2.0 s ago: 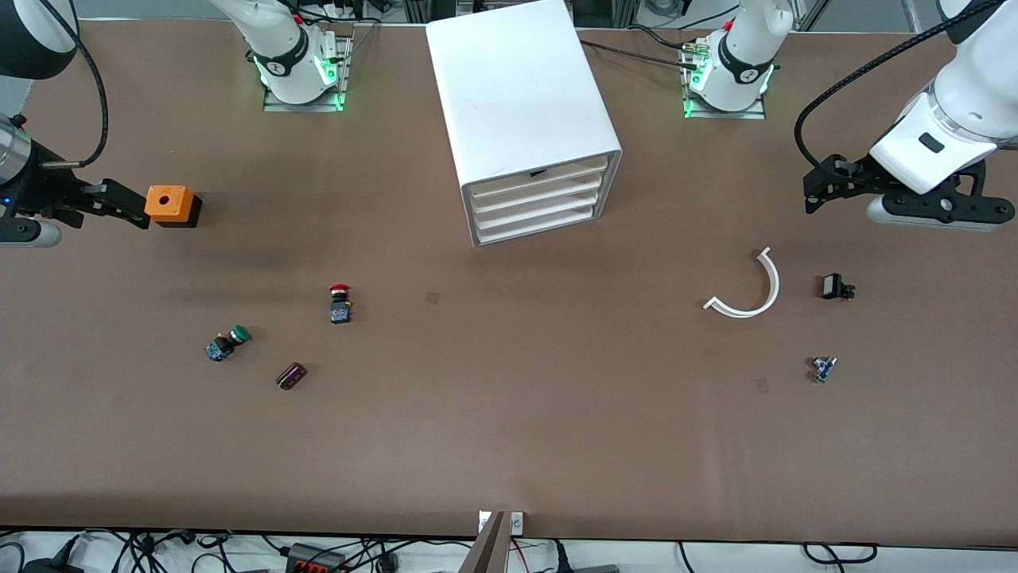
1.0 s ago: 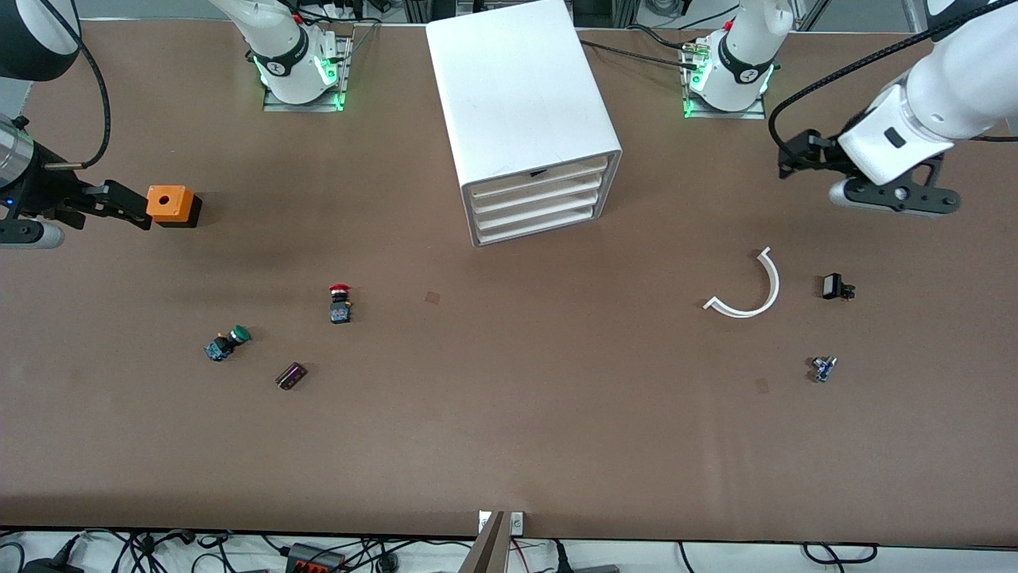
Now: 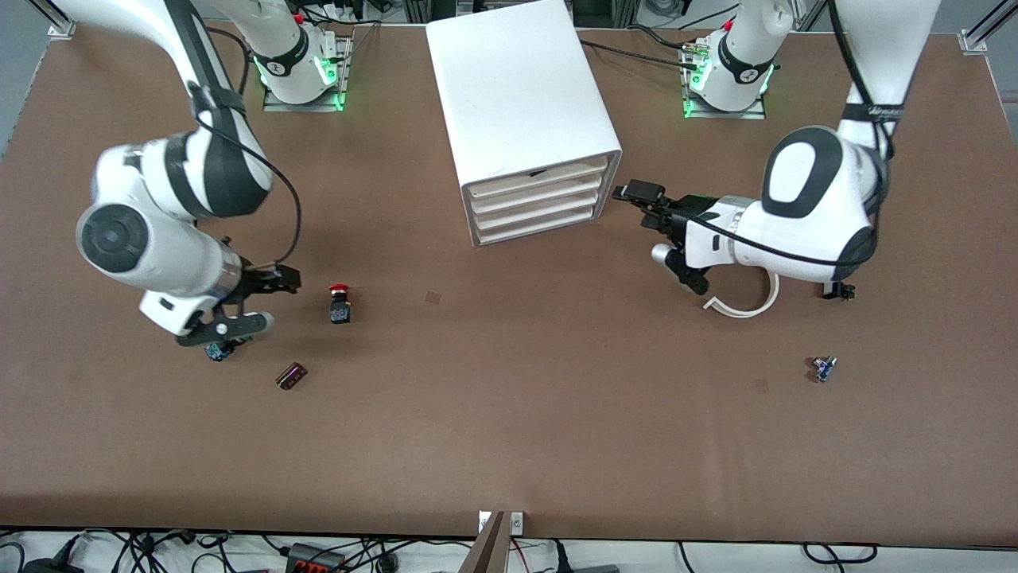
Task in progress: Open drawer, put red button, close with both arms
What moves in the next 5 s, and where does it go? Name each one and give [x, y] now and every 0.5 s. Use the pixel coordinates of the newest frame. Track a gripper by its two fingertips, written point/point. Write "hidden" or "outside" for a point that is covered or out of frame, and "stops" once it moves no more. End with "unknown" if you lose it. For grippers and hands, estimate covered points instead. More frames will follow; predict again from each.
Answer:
red push button: [340, 304] [340, 304] [340, 304] [340, 304] [340, 305] [336, 314] [336, 324] hidden hidden hidden hidden
white drawer: [534, 164] [535, 164] [536, 168] [537, 172] [538, 179] [543, 209] [546, 223] stops
robot's left gripper: [615, 194]/[641, 220] [589, 203]/[604, 231] [566, 189]/[574, 207] [558, 189]/[561, 195] [566, 212]/[568, 217] [585, 255]/[590, 267] [614, 251]/[624, 279] [650, 247]/[678, 273] [708, 263]/[746, 290] [757, 274]/[801, 299] [796, 313]/[844, 333]
robot's right gripper: [241, 299]/[290, 289] [291, 311]/[335, 301] [310, 311]/[351, 303] [315, 309]/[356, 302] [318, 309]/[352, 303] [327, 309]/[344, 306] [325, 344]/[346, 340] [418, 307]/[439, 298] [493, 260]/[514, 252] [523, 239]/[543, 232] [520, 240]/[539, 235]

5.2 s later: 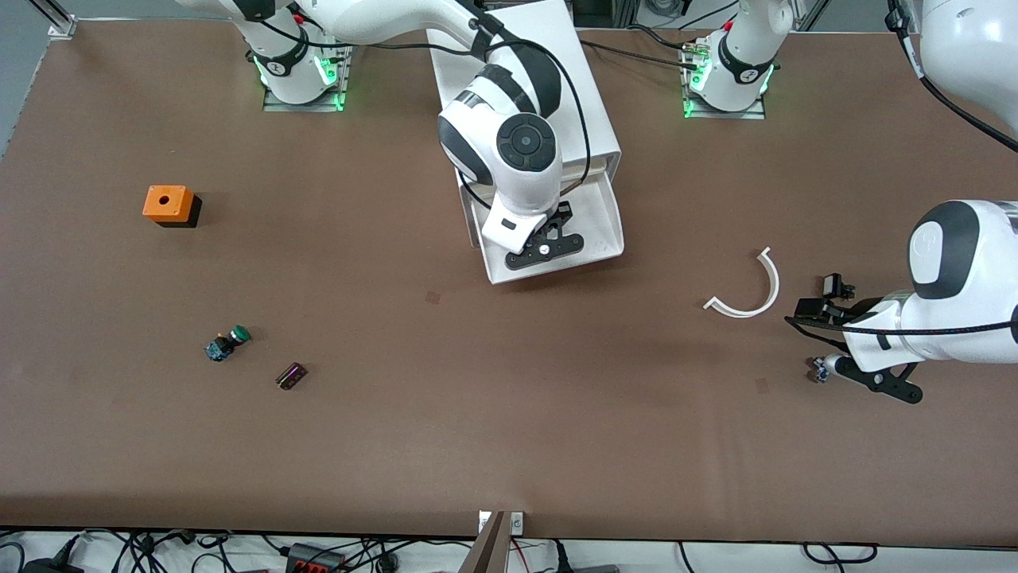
white drawer: [546, 223] [546, 223] [546, 223] [546, 223] [546, 223] [546, 223] [546, 223] [546, 223] [546, 223] [542, 206] [538, 184]
robot's left gripper: [798, 316]/[846, 335] [799, 316]/[847, 336] [799, 316]/[847, 336] [799, 316]/[847, 336] [794, 318]/[843, 334] [716, 314]/[765, 316] [610, 316]/[656, 309] [570, 303]/[616, 295] [554, 311]/[597, 304] [540, 265]/[583, 257] [534, 223]/[576, 217]
robot's right gripper: [521, 239]/[541, 234] [524, 238]/[543, 232] [506, 259]/[555, 250] [374, 324]/[428, 322] [234, 345]/[290, 346] [148, 328]/[208, 331] [66, 284]/[128, 291] [60, 253]/[123, 256] [81, 227]/[141, 230] stops

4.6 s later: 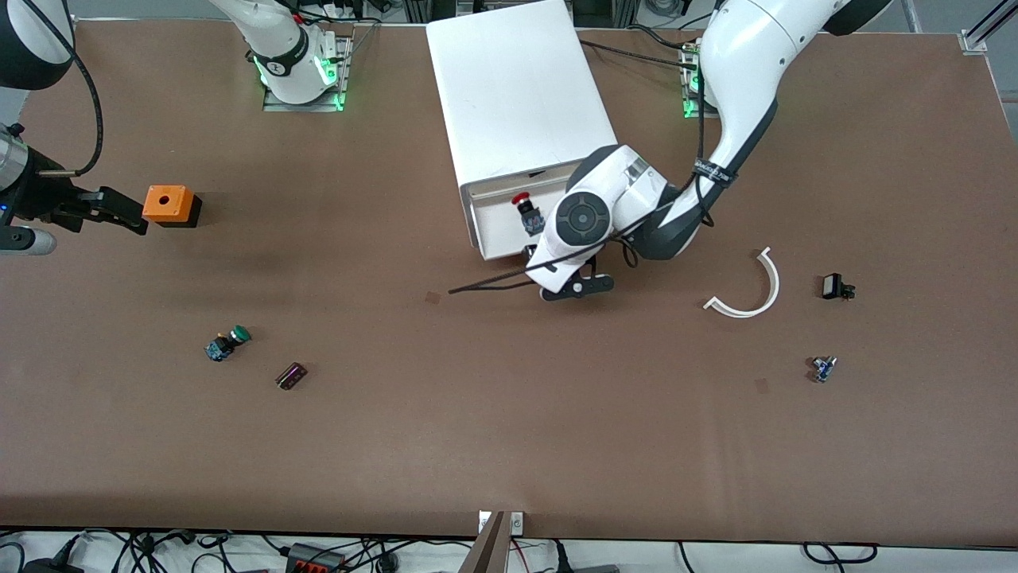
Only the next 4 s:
white drawer: [541, 202] [537, 180] [534, 164] stops
robot's left gripper: [538, 255]/[580, 247] [534, 220]/[577, 214] [536, 212]/[579, 205] [547, 218]/[591, 210] [586, 257]/[633, 248] [640, 292]/[692, 287] [729, 272]/[789, 276] [820, 214]/[885, 223] [847, 191]/[913, 197]

